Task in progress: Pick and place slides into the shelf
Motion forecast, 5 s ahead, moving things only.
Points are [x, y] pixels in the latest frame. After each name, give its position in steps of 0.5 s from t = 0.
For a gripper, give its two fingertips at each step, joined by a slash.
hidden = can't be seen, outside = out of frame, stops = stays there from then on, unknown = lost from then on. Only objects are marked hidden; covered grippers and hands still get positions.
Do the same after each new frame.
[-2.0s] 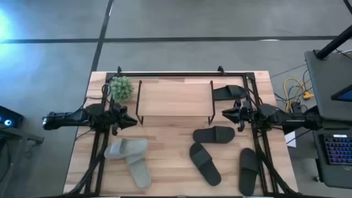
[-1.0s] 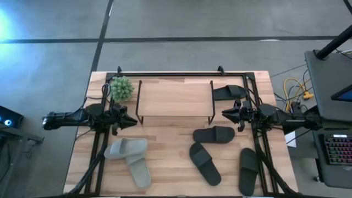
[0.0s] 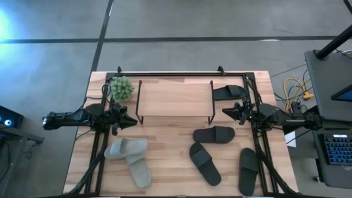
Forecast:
robot's right gripper: [222, 111]/[222, 110] [229, 106]/[228, 106] [219, 115]/[220, 115] [222, 136]/[225, 136] [210, 139]/[213, 139] [214, 150]/[217, 150] [216, 143]/[220, 143] [213, 138]/[216, 138] [214, 137]/[217, 137] [219, 138]/[222, 138] [223, 136]/[224, 136]

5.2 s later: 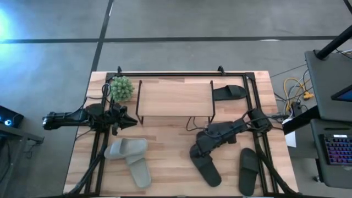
black slide sandal: [215, 132] [204, 135] [195, 131] [202, 103] [201, 99] [201, 96] stops
robot's right gripper: [222, 136]/[222, 136] [214, 137]/[214, 137] [205, 125]/[205, 125] [211, 94]/[211, 94] [208, 90]/[208, 90] [208, 88]/[208, 88] [208, 90]/[209, 90] [209, 95]/[212, 91] [199, 92]/[202, 89] [190, 80]/[192, 77] [193, 86]/[194, 84]

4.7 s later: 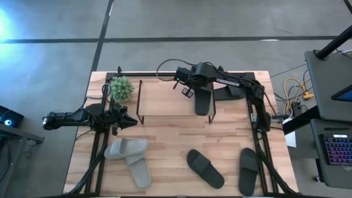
black slide sandal: [228, 93] [228, 93] [228, 93] [228, 93] [228, 93] [228, 93] [227, 92] [227, 90] [227, 91] [224, 90] [210, 84]
robot's right gripper: [192, 83]/[194, 80] [191, 82]/[193, 80] [221, 69]/[225, 67] [234, 83]/[238, 82] [230, 93]/[233, 93] [231, 92]/[234, 91] [234, 88]/[236, 87] [235, 90]/[236, 90] [237, 89]/[237, 88] [236, 90]/[236, 90] [238, 74]/[238, 74]

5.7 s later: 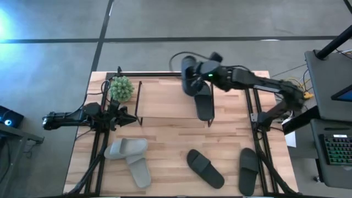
black slide sandal: [190, 76] [187, 88] [184, 100] [185, 103] [188, 103] [187, 104] [187, 104] [188, 103] [190, 102] stops
robot's right gripper: [196, 66]/[196, 66] [188, 82]/[188, 81] [188, 90]/[188, 90] [188, 94]/[188, 93] [191, 101]/[194, 94] [188, 101]/[192, 94] [177, 103]/[179, 97] [177, 102]/[178, 97] [175, 92]/[177, 87] [192, 84]/[193, 80] [200, 81]/[202, 79]

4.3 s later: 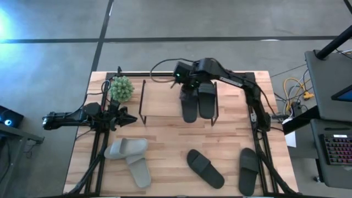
black slide sandal: [207, 98] [208, 102] [209, 105] stops
black slide sandal: [190, 102] [190, 103] [191, 105] [191, 106] [187, 107] [180, 108] [181, 108] [182, 108] [183, 105] [185, 102] [185, 101]
robot's right gripper: [186, 90]/[187, 86] [197, 76]/[200, 73] [204, 88]/[206, 86] [213, 91]/[216, 89] [194, 106]/[196, 104] [191, 99]/[192, 97] [173, 114]/[173, 112] [172, 108]/[172, 106] [184, 105]/[185, 103] [186, 101]/[187, 100] [167, 105]/[168, 101]

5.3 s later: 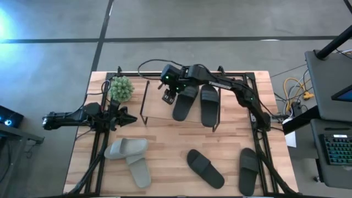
black slide sandal: [185, 101] [194, 102] stops
black slide sandal: [205, 168] [205, 168] [205, 168] [205, 168] [205, 168] [205, 168] [205, 167] [203, 164] [201, 161] stops
robot's right gripper: [166, 95]/[169, 90] [181, 101]/[183, 96] [178, 102]/[180, 97] [188, 129]/[190, 125] [200, 162]/[205, 162] [198, 177]/[203, 177] [200, 174]/[204, 174] [192, 162]/[197, 162] [191, 171]/[195, 169] [201, 168]/[201, 164] [202, 160]/[203, 155]

